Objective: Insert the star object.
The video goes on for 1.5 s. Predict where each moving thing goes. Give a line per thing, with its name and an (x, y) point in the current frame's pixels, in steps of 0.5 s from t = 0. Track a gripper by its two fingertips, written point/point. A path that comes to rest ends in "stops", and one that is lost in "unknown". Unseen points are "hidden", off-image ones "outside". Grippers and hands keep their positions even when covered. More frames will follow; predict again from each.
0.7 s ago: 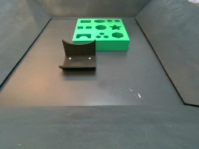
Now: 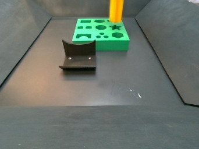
yellow star-shaped peg: (116, 7) (117, 12) (116, 14) (116, 16)
robot gripper: outside (111, 1)/(125, 1) (109, 3)/(124, 3) (109, 8)/(123, 8)

